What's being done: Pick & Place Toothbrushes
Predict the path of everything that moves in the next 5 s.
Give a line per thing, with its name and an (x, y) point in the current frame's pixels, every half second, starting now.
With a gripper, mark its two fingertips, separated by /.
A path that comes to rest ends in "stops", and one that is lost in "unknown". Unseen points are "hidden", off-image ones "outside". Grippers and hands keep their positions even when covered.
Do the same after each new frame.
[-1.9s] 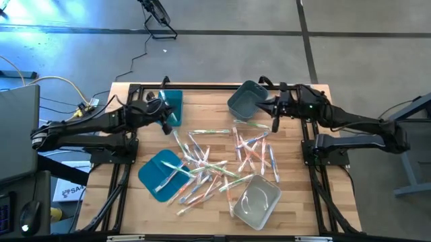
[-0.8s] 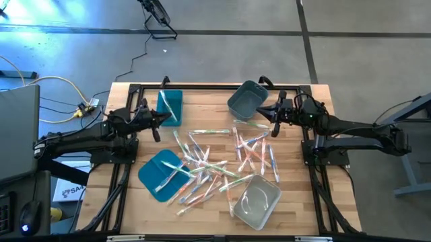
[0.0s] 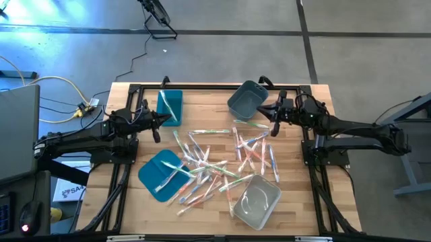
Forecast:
robot's right gripper: (256, 107)/(256, 107) (251, 105)/(251, 105) (249, 100)/(249, 100) (243, 104)/(244, 104) (251, 115)/(251, 115) (254, 117)/(254, 117) (240, 122)/(240, 122) (224, 124)/(224, 124) (216, 124)/(216, 124) (215, 130)/(217, 123) (215, 134)/(217, 127)

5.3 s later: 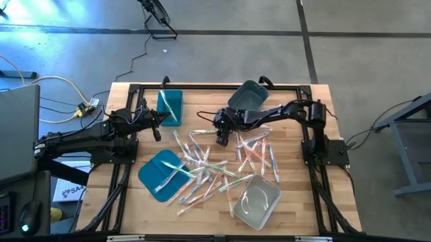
green wrapped toothbrush: (210, 132) (210, 132) (213, 132) (216, 125) (218, 112) (220, 105) (212, 115) (203, 112) (201, 110) stops
robot's left gripper: (171, 113)/(171, 113) (171, 113)/(171, 113) (171, 113)/(171, 113) (171, 113)/(171, 113) (171, 113)/(171, 113) (171, 113)/(171, 113) (171, 113)/(171, 113) (171, 113)/(171, 113) (170, 109)/(171, 112) (175, 110)/(177, 116) (181, 110)/(182, 117)
robot's right gripper: (217, 132)/(219, 126) (216, 135)/(218, 129) (217, 134)/(217, 132) (216, 130)/(216, 130) (222, 110)/(222, 110) (233, 109)/(233, 109) (218, 119)/(218, 119) (210, 114)/(210, 114) (208, 113)/(208, 113) stops

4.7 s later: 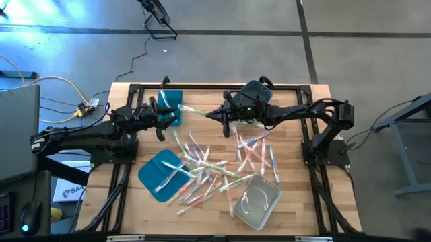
green wrapped toothbrush: (199, 112) (199, 112) (199, 113) (199, 113) (199, 113) (199, 114) (199, 115) (199, 115) (199, 115) (197, 114) (188, 110)
robot's left gripper: (177, 109)/(179, 115) (182, 110)/(183, 116) (186, 108)/(187, 115) (187, 108)/(188, 114) (189, 107)/(190, 114) (189, 107)/(190, 114) (189, 108)/(190, 115) (189, 110)/(189, 112) stops
robot's right gripper: (207, 116)/(207, 116) (207, 116)/(207, 116) (207, 116)/(207, 116) (207, 116)/(207, 116) (207, 116)/(207, 116) (206, 118)/(206, 118) (206, 118)/(206, 118) (206, 118)/(206, 118) (207, 119)/(207, 119) (207, 121)/(207, 115) (220, 119)/(220, 112)

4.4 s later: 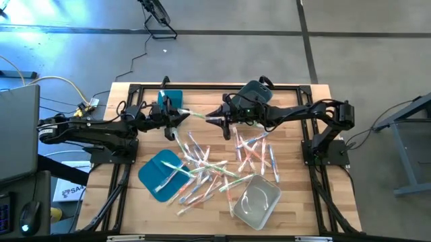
green wrapped toothbrush: (199, 115) (190, 110) (180, 106) (171, 101) (170, 101) (169, 102) (164, 105) (165, 110) (166, 110) stops
robot's left gripper: (189, 110)/(190, 113) (189, 110)/(189, 113) (176, 100)/(177, 102) (163, 98)/(165, 100) (165, 98)/(166, 100) (162, 96)/(164, 98) (157, 101)/(159, 101) (158, 105)/(160, 105) (162, 108)/(163, 108) (161, 108)/(164, 109) (158, 102)/(165, 103)
robot's right gripper: (207, 121)/(207, 116) (216, 120)/(216, 113) (227, 116)/(228, 109) (231, 114)/(232, 108) (238, 108)/(238, 107) (251, 107)/(252, 107) stops

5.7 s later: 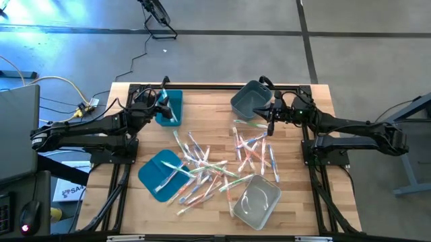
robot's left gripper: (162, 93)/(169, 96) (163, 94)/(170, 97) (165, 95)/(171, 98) (171, 99)/(172, 100) (168, 102)/(168, 102) (168, 102)/(168, 102) (169, 103)/(169, 103) stops
robot's right gripper: (253, 110)/(253, 110) (253, 110)/(253, 110) (253, 110)/(253, 110) (253, 110)/(253, 110) (251, 111)/(251, 111) (244, 119)/(244, 119) (248, 134)/(248, 134) (245, 132)/(245, 132) (244, 134)/(246, 130) (245, 140)/(248, 135) (244, 146)/(247, 141)

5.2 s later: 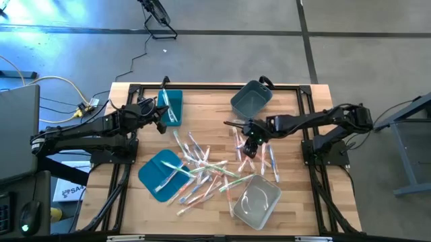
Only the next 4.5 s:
orange wrapped toothbrush: (255, 154) (255, 154) (256, 153) (256, 152) (253, 150) (246, 138) (242, 121) (242, 104) (244, 93) (246, 93)
orange wrapped toothbrush: (263, 156) (263, 156) (264, 155) (265, 154) (263, 151) (261, 141) stops
blue wrapped toothbrush: (273, 163) (273, 163) (277, 161) (281, 160) stops
robot's right gripper: (244, 147)/(247, 142) (245, 151)/(248, 146) (246, 149)/(248, 145) (247, 148)/(247, 147) (244, 145)/(244, 145) (237, 135)/(237, 134) (236, 116)/(236, 115) (243, 90)/(243, 90) (245, 83)/(245, 83) (247, 81)/(248, 81)

